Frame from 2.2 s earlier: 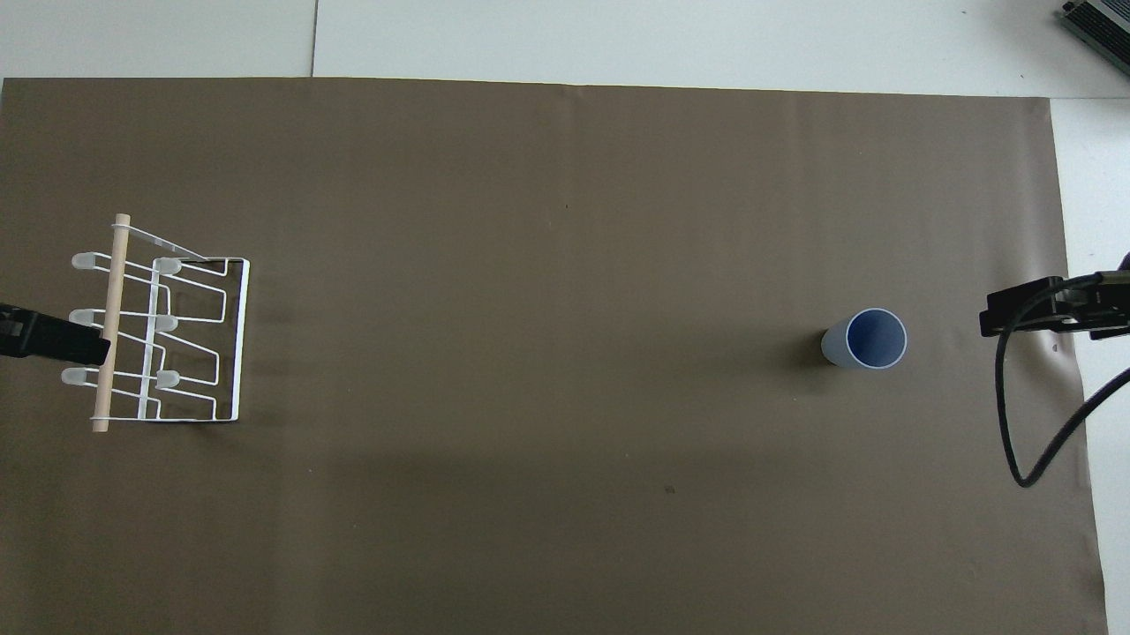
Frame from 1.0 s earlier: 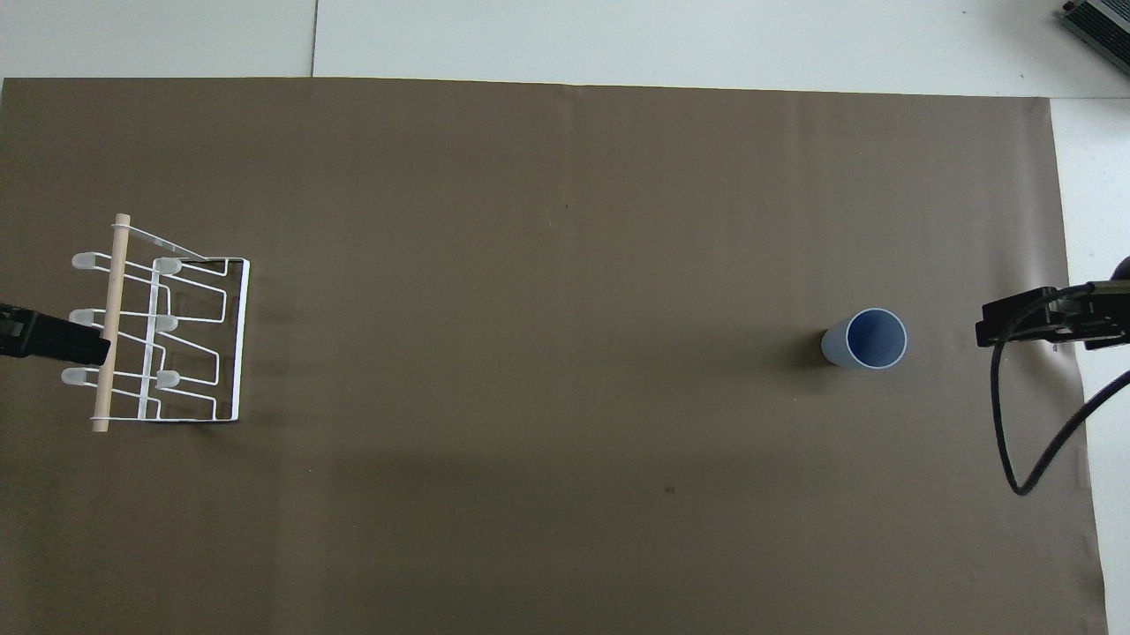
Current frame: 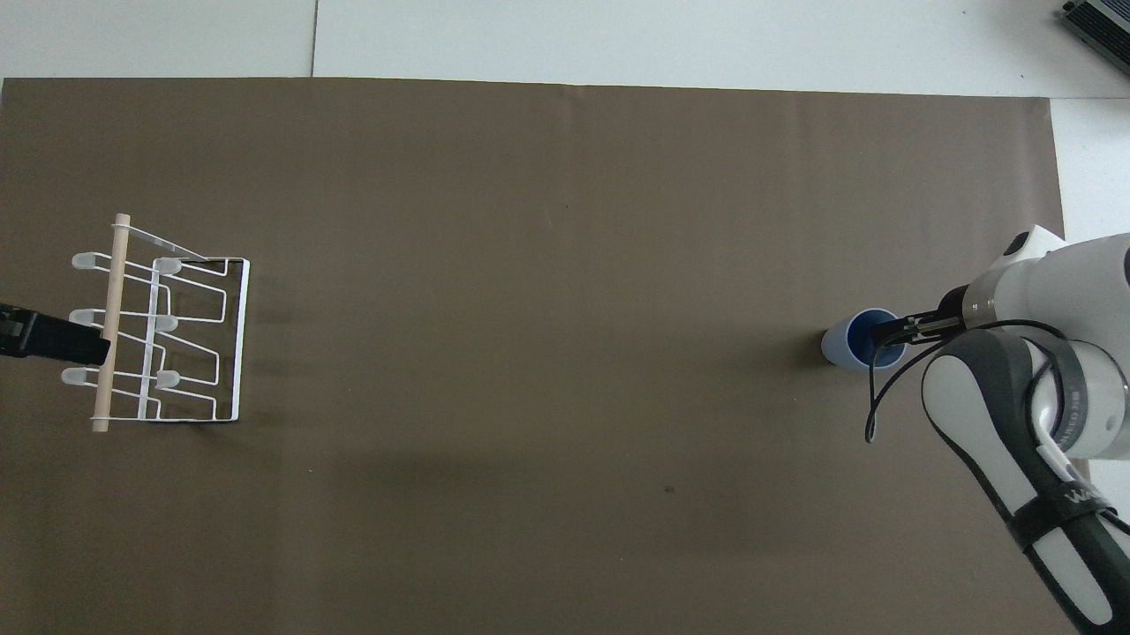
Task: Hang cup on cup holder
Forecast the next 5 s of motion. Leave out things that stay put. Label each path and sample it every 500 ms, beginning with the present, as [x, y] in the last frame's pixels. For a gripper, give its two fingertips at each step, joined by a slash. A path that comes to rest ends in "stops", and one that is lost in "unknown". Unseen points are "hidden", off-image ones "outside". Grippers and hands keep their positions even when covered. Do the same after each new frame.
light blue cup: [865, 339] [865, 339] [868, 332] [855, 299] [797, 271] [730, 267] [654, 252] [584, 243] [541, 242] stops
robot's left gripper: [86, 349]/outside [86, 349]/outside [86, 349]/outside [86, 349]/outside [86, 349]/outside [107, 349]/[4, 329] [265, 300]/[168, 329] [402, 267]/[341, 356] [472, 198]/[454, 317] [514, 186]/[512, 306] [550, 193]/[546, 305]
robot's right gripper: [940, 326]/[875, 335] [924, 328]/[877, 336] [893, 329]/[890, 330] [908, 290]/[905, 291] [834, 259]/[832, 259] [765, 280]/[764, 279] [702, 271]/[703, 269] [583, 258]/[583, 256] [580, 262]/[580, 261] [581, 263]/[581, 261] [570, 267]/[570, 265]

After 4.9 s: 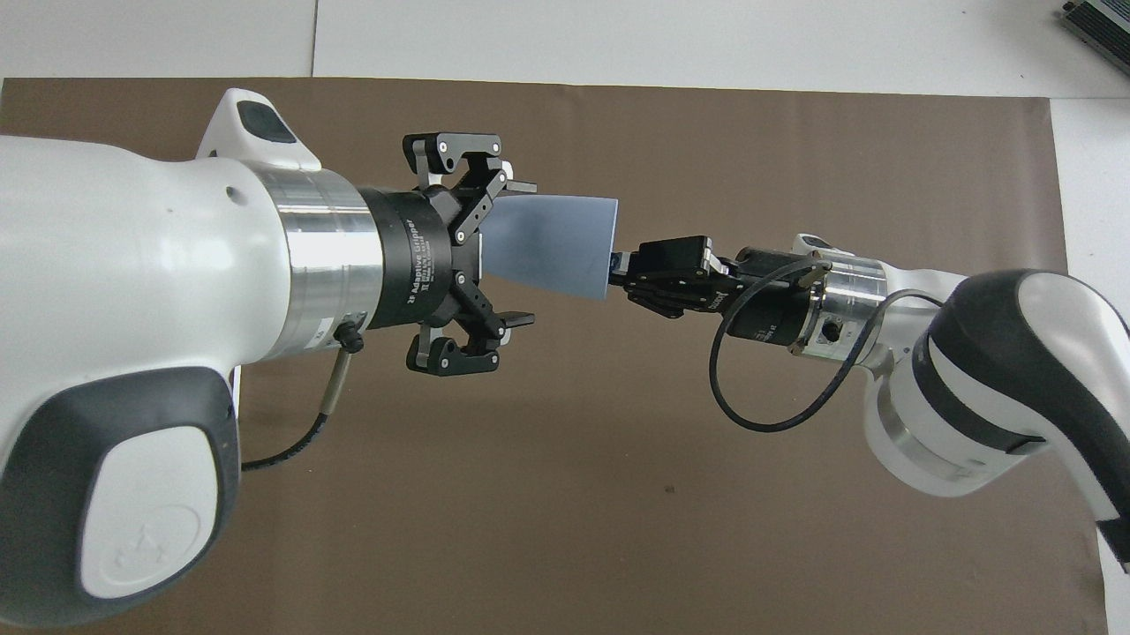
light blue cup: [546, 243] [541, 247] [545, 247] [547, 247] [538, 240] [423, 238] [282, 219] [207, 206] [158, 200] [129, 219] [133, 228]
robot's left gripper: [552, 195]/[548, 307] [536, 186]/[532, 298] [534, 196]/[531, 286] [530, 191]/[527, 282] [502, 180]/[498, 268] [416, 196]/[407, 273] [268, 178]/[260, 252] [167, 163]/[152, 235] [137, 171]/[115, 235] [130, 189]/[105, 249] [131, 201]/[107, 259]
robot's right gripper: [572, 266]/[572, 265] [572, 265]/[572, 264] [574, 265]/[574, 263] [582, 264]/[584, 255] [624, 274]/[629, 242] [727, 307]/[686, 295] [868, 303]/[800, 311] [1011, 300]/[927, 293] [1099, 310]/[1004, 297] [1093, 314]/[1000, 301] [1088, 313]/[995, 301]

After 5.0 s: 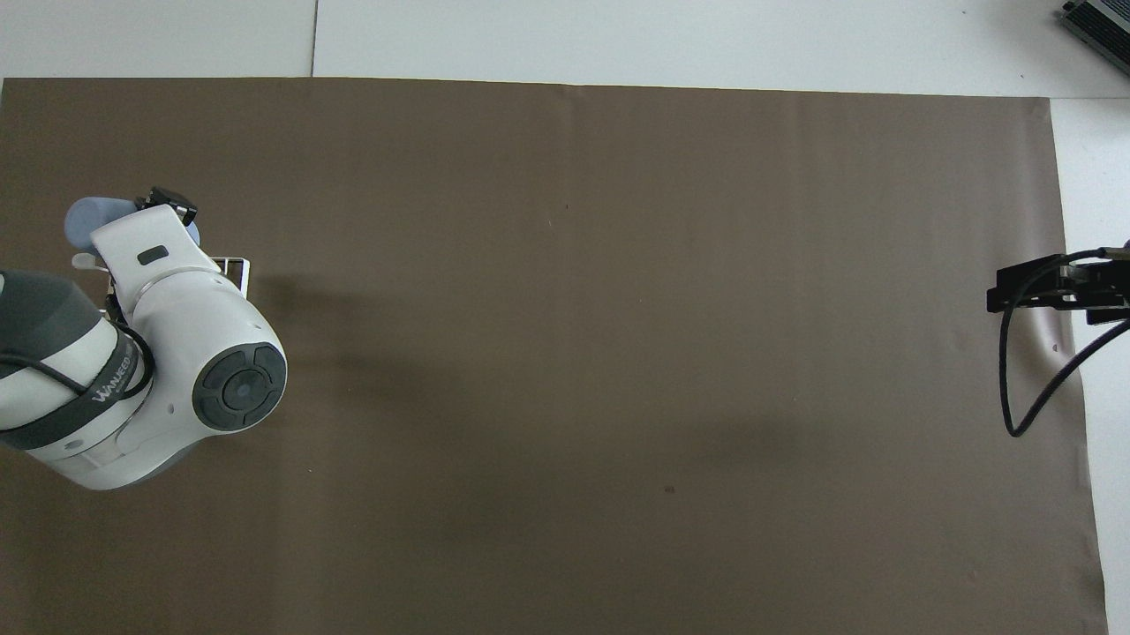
light blue cup: [132, 228] [139, 236] [142, 239] [151, 242] [207, 277] stops
robot's left gripper: [131, 201]/[107, 259] [139, 209]/[115, 266] [141, 209]/[118, 266] [140, 203]/[117, 269] [139, 196]/[113, 267] [127, 195]/[107, 271] [119, 206]/[75, 281] [84, 184]/[11, 254] [95, 201]/outside [51, 238]/outside [47, 278]/outside

